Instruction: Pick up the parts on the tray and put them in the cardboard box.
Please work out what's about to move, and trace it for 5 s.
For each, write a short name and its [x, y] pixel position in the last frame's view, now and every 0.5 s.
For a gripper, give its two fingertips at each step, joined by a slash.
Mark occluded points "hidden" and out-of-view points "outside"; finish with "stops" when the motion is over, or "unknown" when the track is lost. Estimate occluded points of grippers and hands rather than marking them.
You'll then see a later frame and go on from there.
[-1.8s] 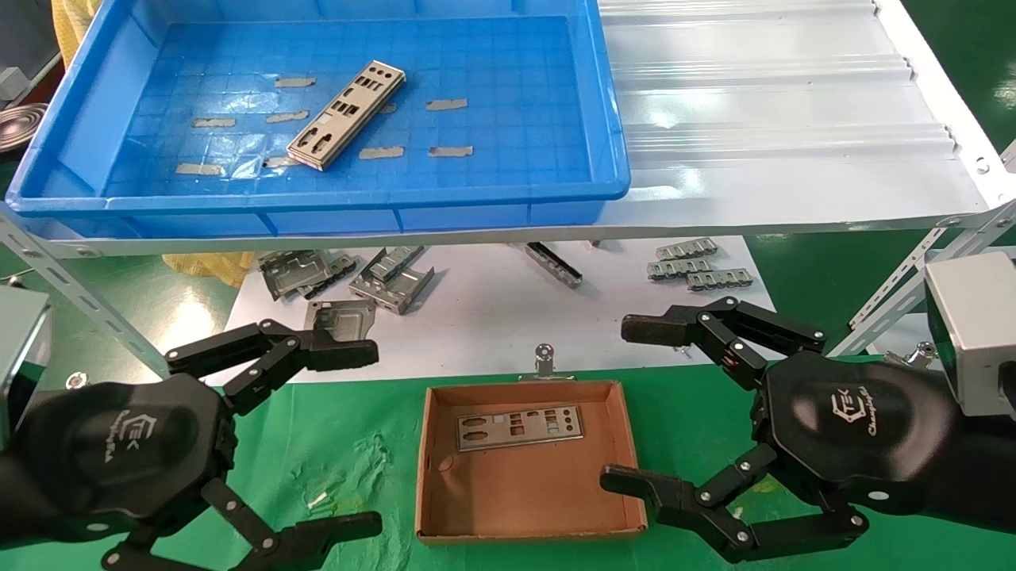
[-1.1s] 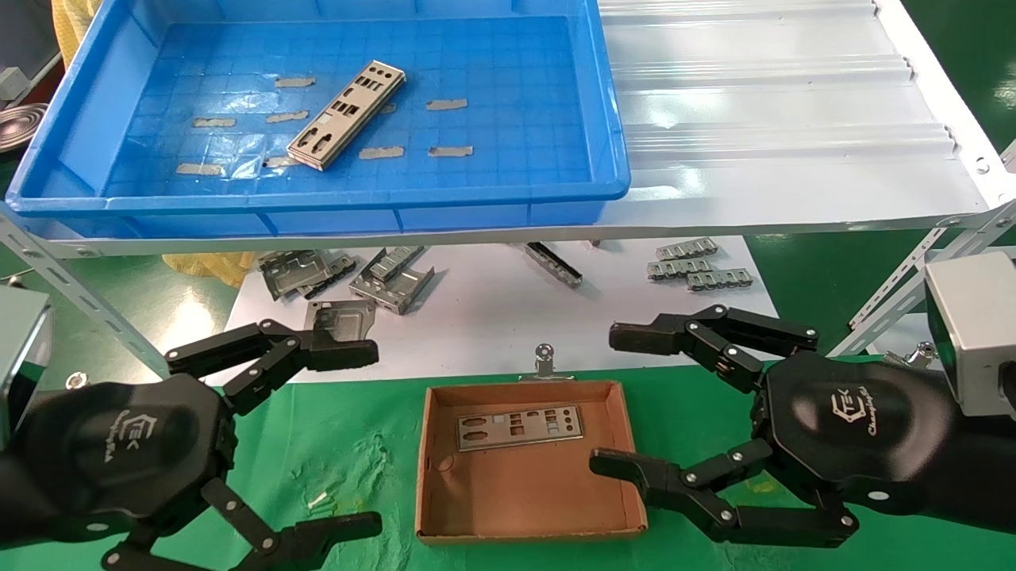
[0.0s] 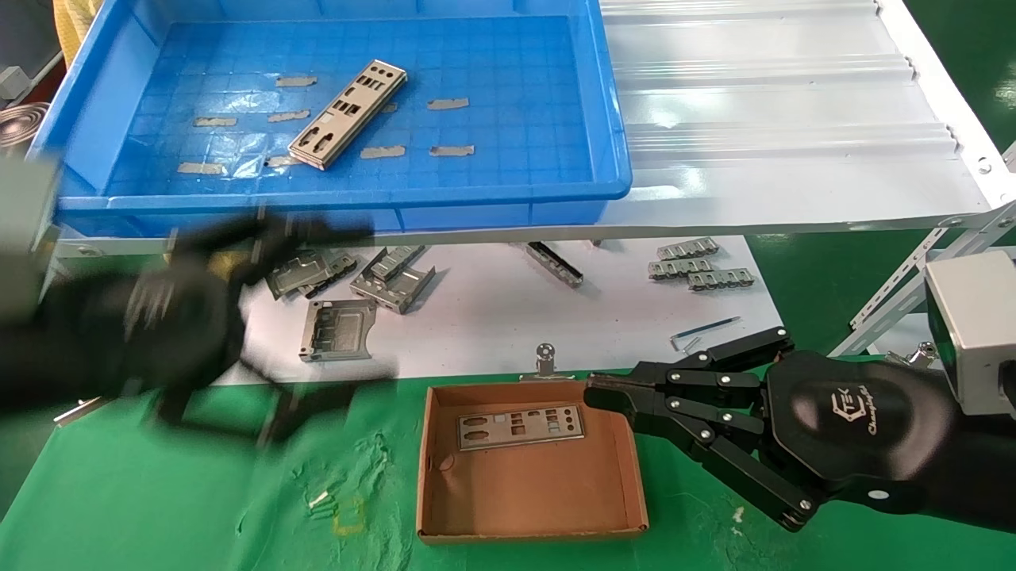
silver metal I/O shield plate: [346, 114] [346, 114] [346, 114] [346, 114] [346, 114] [346, 114] [346, 114] [347, 113] [337, 86] [324, 40] [368, 103]
robot's left gripper: [391, 322]/[368, 222] [410, 112]/[367, 57] [400, 96]/[352, 56] [406, 105]/[360, 68] [391, 100]/[351, 66] [394, 107]/[349, 70] [396, 110]/[351, 73] [394, 101]/[360, 74] [380, 72]/[360, 56] [368, 17]/[348, 0] [421, 77]/[408, 50]
robot's right gripper: [585, 399]/[587, 382] [586, 394]/[586, 387] [586, 394]/[586, 387] [586, 405]/[588, 377] [592, 438]/[600, 350] [605, 468]/[616, 332] [611, 477]/[621, 327] stops

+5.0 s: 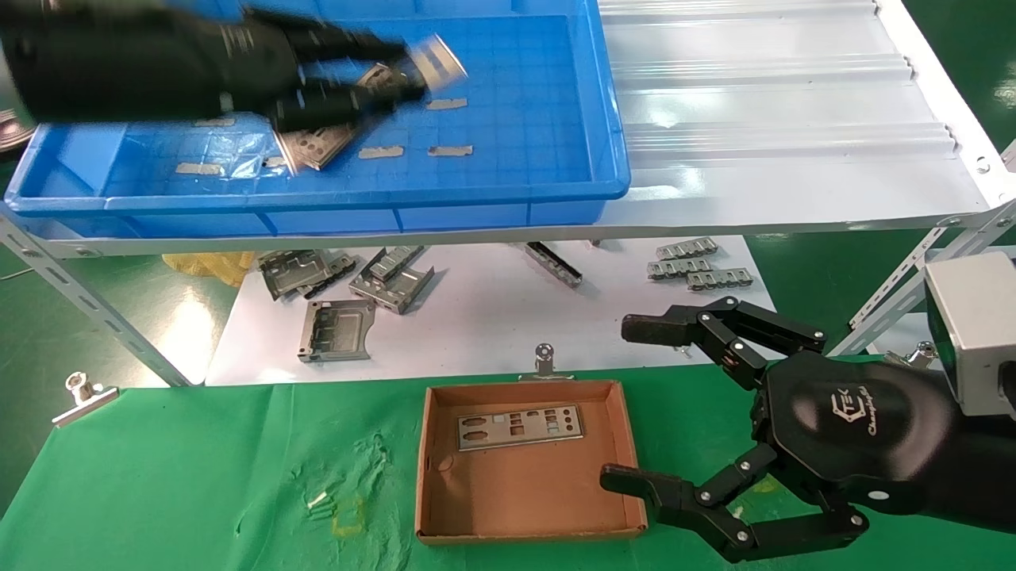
silver metal I/O shield plate: [368, 103] [441, 373] [475, 401] [508, 429] [518, 443] [522, 452] stops
robot's left gripper: [421, 77]/[408, 50] [479, 326]/[478, 292] [533, 437]/[532, 409] [546, 449]/[546, 420] [548, 452]/[547, 408] [532, 454]/[517, 389] [519, 448]/[501, 373] [488, 433]/[469, 352] [447, 435]/[430, 342] [398, 470]/[389, 352] [362, 519]/[363, 377]

